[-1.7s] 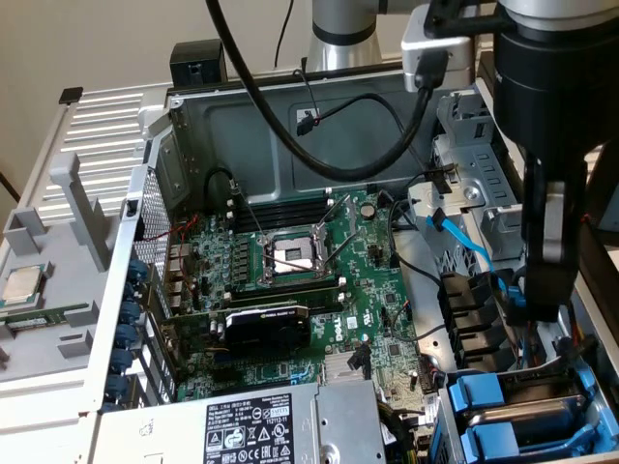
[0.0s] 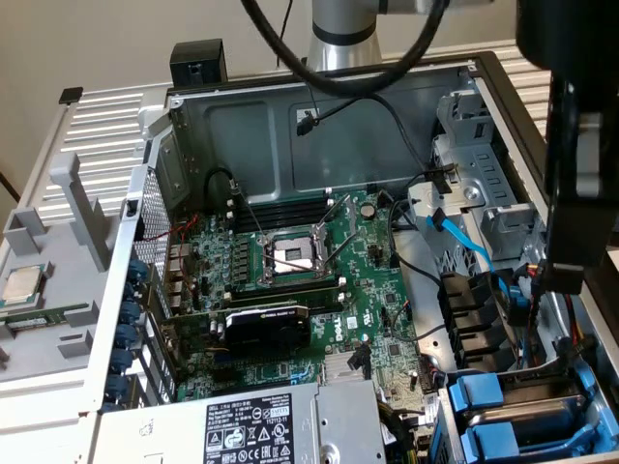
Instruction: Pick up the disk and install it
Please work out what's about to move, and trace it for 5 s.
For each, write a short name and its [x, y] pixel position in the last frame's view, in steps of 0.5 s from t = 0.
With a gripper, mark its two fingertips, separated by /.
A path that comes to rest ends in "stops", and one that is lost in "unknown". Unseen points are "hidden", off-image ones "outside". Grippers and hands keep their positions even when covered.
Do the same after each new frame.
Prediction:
black two-finger gripper: [553, 272]/[562, 292] [557, 269]/[565, 289] [560, 267]/[569, 286] [563, 264]/[572, 283] [564, 263]/[574, 282] [563, 259]/[575, 281] [561, 245]/[578, 277] [558, 235]/[579, 282] [554, 231]/[580, 289] [550, 241]/[576, 301] [546, 251]/[573, 312]

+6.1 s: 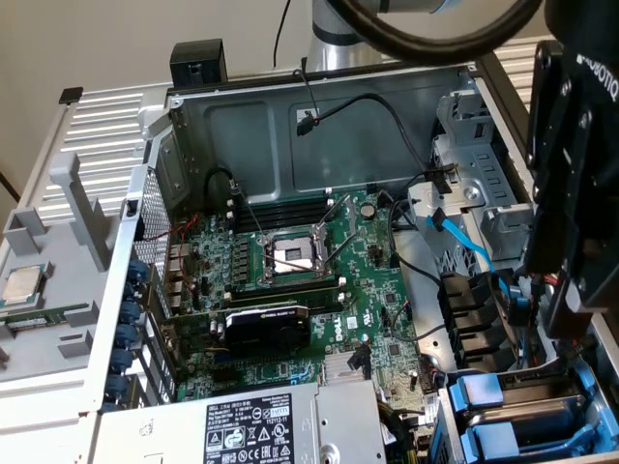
black two-finger gripper: [538, 273]/[565, 337] [543, 278]/[569, 345] [547, 283]/[573, 353] [552, 288]/[578, 362] [560, 295]/[584, 370] [565, 299]/[588, 374] [564, 287]/[579, 362] [564, 282]/[576, 358] [566, 288]/[581, 365] [567, 295]/[586, 373] [566, 303]/[587, 376]

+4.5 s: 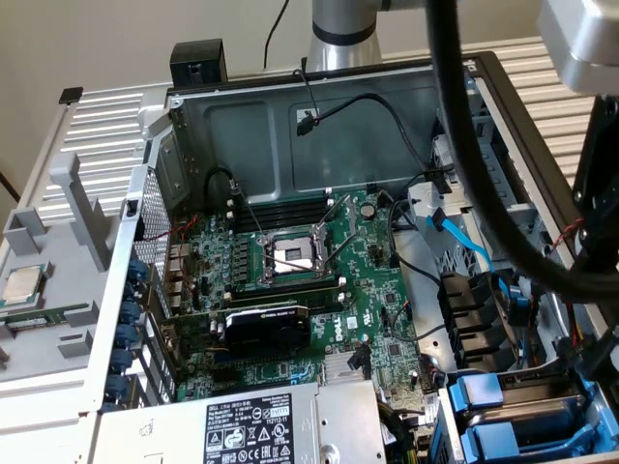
black two-finger gripper: [567, 295]/[586, 373] [566, 303]/[587, 376] [564, 309]/[588, 379] [561, 307]/[587, 377] [558, 306]/[585, 376] [555, 304]/[584, 374] [552, 304]/[584, 375] [553, 312]/[586, 386] [554, 320]/[587, 395] [553, 326]/[585, 401] [548, 327]/[582, 402]

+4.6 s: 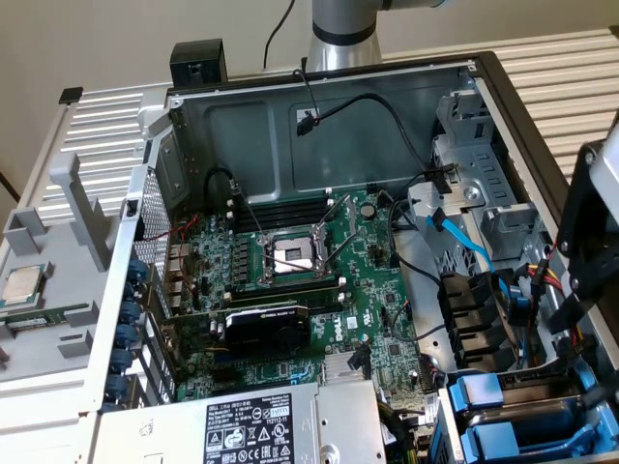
black two-finger gripper: [552, 328]/[585, 402] [547, 327]/[581, 401] [545, 329]/[578, 404] [544, 330]/[575, 405] [539, 317]/[575, 392] [538, 316]/[573, 389] [538, 322]/[572, 392] [539, 327]/[570, 396] [538, 328]/[568, 395] stops

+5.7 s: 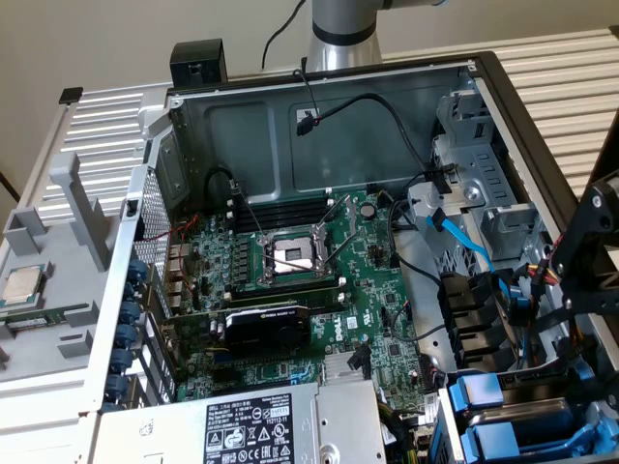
black two-finger gripper: [537, 326]/[562, 390] [540, 337]/[564, 387] [540, 340]/[563, 386] [540, 341]/[563, 386] [540, 341]/[562, 385] [541, 344]/[561, 384] [545, 352]/[558, 381] [545, 353]/[558, 380] [544, 353]/[558, 378] stops

